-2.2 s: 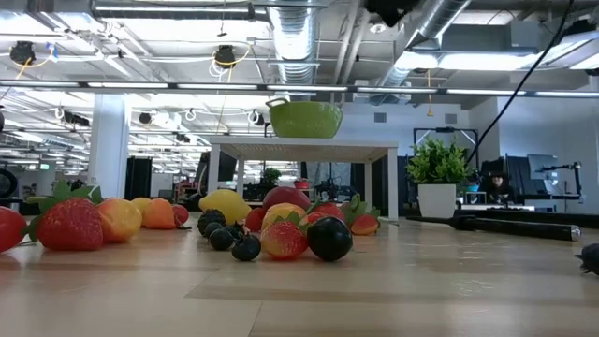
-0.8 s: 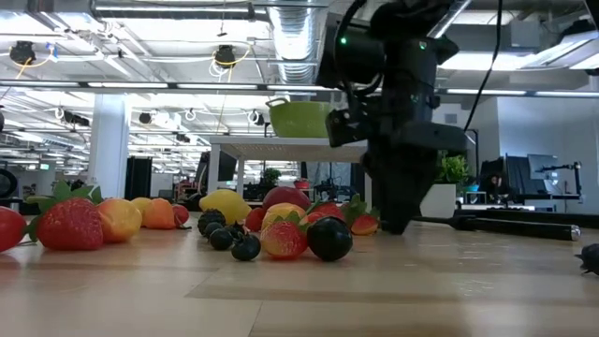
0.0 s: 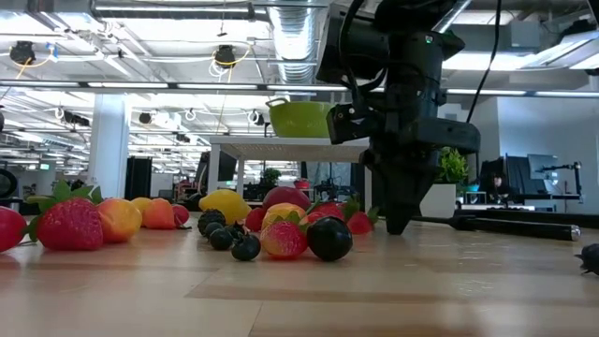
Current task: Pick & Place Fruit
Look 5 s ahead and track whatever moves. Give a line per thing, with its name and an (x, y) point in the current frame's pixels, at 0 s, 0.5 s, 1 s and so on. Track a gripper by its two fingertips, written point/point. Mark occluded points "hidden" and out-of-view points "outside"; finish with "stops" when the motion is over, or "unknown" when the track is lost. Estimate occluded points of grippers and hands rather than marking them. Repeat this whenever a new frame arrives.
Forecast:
small red strawberry: (360, 223) (349, 173) (307, 68) (294, 32) (304, 54) (301, 90) hidden hidden hidden hidden hidden
robot's right gripper: (402, 239)/(401, 239) (383, 192)/(383, 192) (322, 80)/(322, 80) (296, 47)/(296, 47) (309, 72)/(309, 72) (309, 106)/(309, 106) (309, 108)/(311, 109) (304, 50)/(307, 53) (319, 12)/(319, 18) (382, 66)/(379, 75) (385, 178)/(383, 180)

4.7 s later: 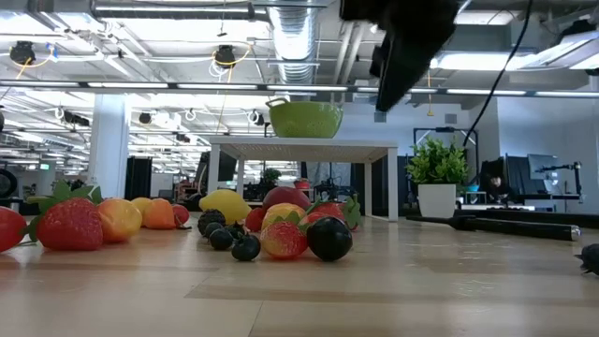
leafy red strawberry: (345, 216) (345, 216) (345, 216) (345, 216) (343, 217) (333, 212) (257, 118) (266, 73) (299, 100) hidden hidden
robot's right gripper: (386, 106)/(382, 113) (380, 203)/(379, 204) (345, 197)/(346, 198) (353, 199)/(354, 200) (358, 200)/(359, 201) (358, 200)/(358, 200) (281, 107)/(281, 108) (283, 68)/(283, 68) (312, 93)/(312, 94) (324, 101)/(325, 102) (331, 97)/(332, 99)

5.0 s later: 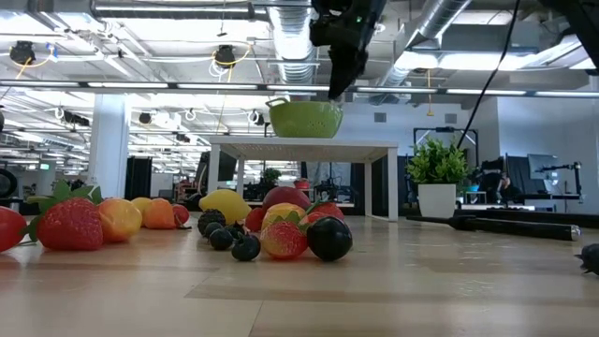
robot's right gripper: (331, 97)/(332, 99) (361, 59)/(361, 59) (366, 9)/(365, 9) (429, 9)/(429, 10) outside/(580, 35) (592, 136)/(549, 150) outside/(594, 225) outside/(597, 293) outside outside/(597, 277) (529, 236)/(519, 234)

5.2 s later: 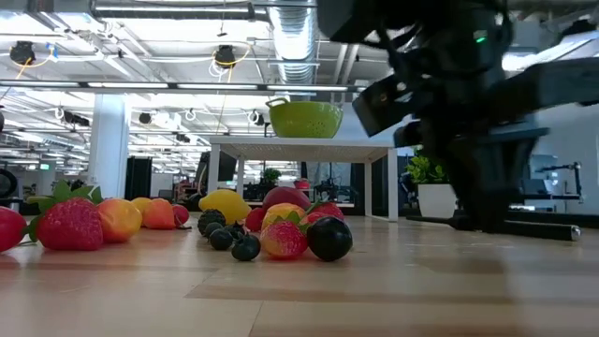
robot's right gripper: (492, 227)/(484, 226) (342, 118)/(341, 119) (288, 63)/(289, 65) (309, 89)/(311, 90) (308, 89)/(311, 90) (306, 87)/(310, 90) (288, 59)/(292, 64) (299, 34)/(300, 44) (340, 63)/(343, 78) (329, 103)/(339, 131) (334, 199)/(344, 210)

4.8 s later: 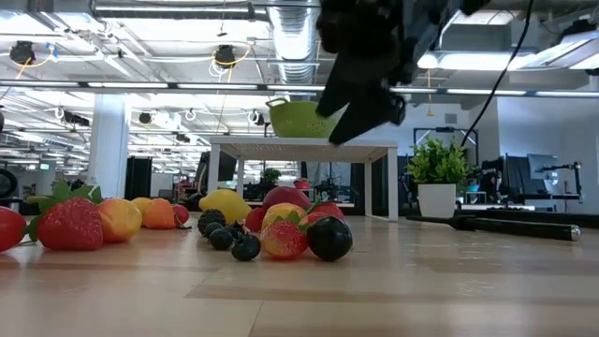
large red strawberry: (325, 218) (324, 219) (324, 219) (327, 218) (349, 187) (336, 153) (324, 119) (316, 98) hidden hidden hidden
robot's right gripper: (325, 118)/(336, 146) (328, 225)/(339, 233) (315, 222)/(331, 229) (324, 225)/(331, 228) (344, 190)/(350, 195) (289, 70)/(295, 82) (301, 74)/(308, 82) (302, 104)/(312, 111) (297, 98)/(309, 108) (277, 0)/(282, 17) outside

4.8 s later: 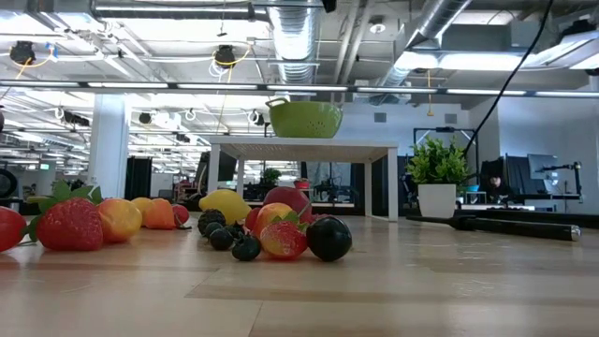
yellow-orange peach: (277, 225) (277, 225) (277, 225) (277, 225) (277, 225) (277, 225) (277, 225) (277, 225) (277, 225) (277, 225) (254, 226)
robot's right gripper: outside outside outside outside outside/(361, 15) (361, 17)/(347, 28) (343, 93)/(319, 105) (353, 165)/(318, 169) (353, 249)/(319, 238) (342, 244)/(330, 240) (351, 199)/(344, 199)

